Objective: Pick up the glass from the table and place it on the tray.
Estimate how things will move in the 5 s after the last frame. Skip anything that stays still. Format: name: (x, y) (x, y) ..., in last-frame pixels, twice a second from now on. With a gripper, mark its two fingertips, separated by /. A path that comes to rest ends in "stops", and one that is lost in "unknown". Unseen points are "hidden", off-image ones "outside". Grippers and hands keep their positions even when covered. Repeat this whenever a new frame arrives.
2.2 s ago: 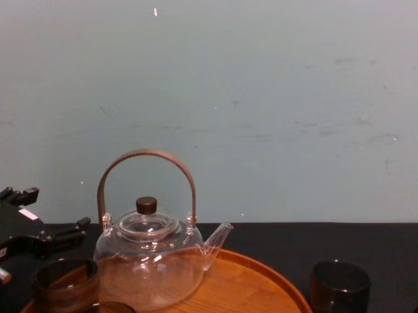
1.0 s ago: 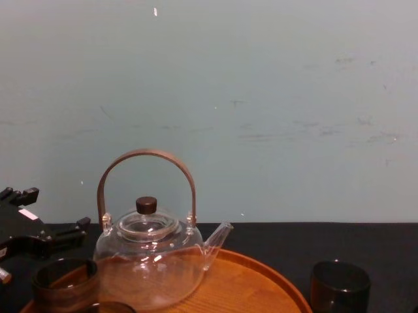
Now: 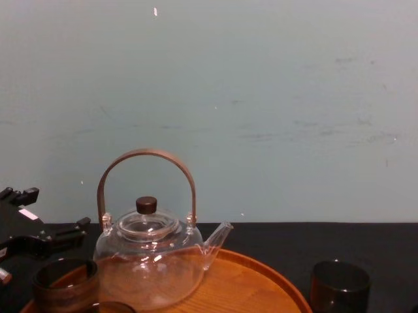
smoky glass cup: hidden hidden (415, 305) (409, 271) (357, 253) (284, 254) (257, 271) (240, 292) (230, 307) (230, 311) (231, 311)
right gripper: outside outside outside (411, 266)/(417, 230) (344, 245)/(366, 206) (271, 245)/(297, 206) (241, 268)/(267, 234) (222, 296)/(248, 269) (210, 312)/(236, 296) (209, 312)/(236, 306) (209, 312)/(237, 307)

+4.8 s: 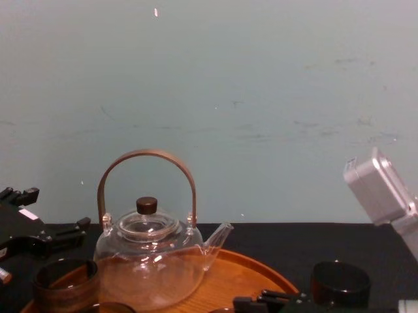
right gripper: (210, 312)/(236, 307) (208, 312)/(238, 308) (207, 312)/(239, 306) (242, 312)/(273, 297) (304, 312)/(334, 286) (345, 296)/(378, 267) (379, 275)/(415, 246) (362, 289)/(399, 260) (346, 295)/(383, 267) (330, 294)/(366, 266) (317, 291)/(354, 263)

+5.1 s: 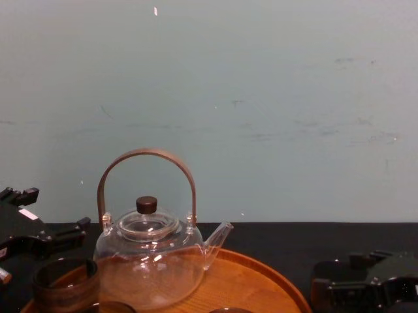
smoky glass cup: (340, 290) (339, 290) (341, 286) (348, 270) (356, 228) (309, 221) (270, 240) (265, 256) (261, 272) (259, 283) (259, 285)
right gripper: (315, 290)/(352, 262) (315, 290)/(351, 263) (317, 285)/(352, 259) (327, 260)/(362, 238) (339, 216)/(371, 195) (293, 209)/(323, 186) (253, 233)/(283, 203) (248, 250)/(277, 220) (243, 268)/(272, 236) (239, 280)/(268, 248) (239, 284)/(268, 251)

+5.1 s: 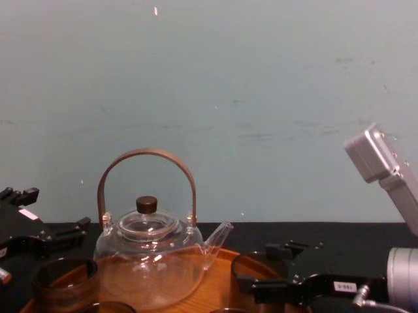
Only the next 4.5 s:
right gripper: (238, 284)/(268, 252) (240, 289)/(270, 255) (240, 291)/(271, 255) (251, 288)/(281, 253) (287, 285)/(316, 250) (332, 257)/(363, 226) (357, 226)/(397, 203) (368, 214)/(416, 198) (366, 235)/(413, 219) (366, 239)/(413, 222)

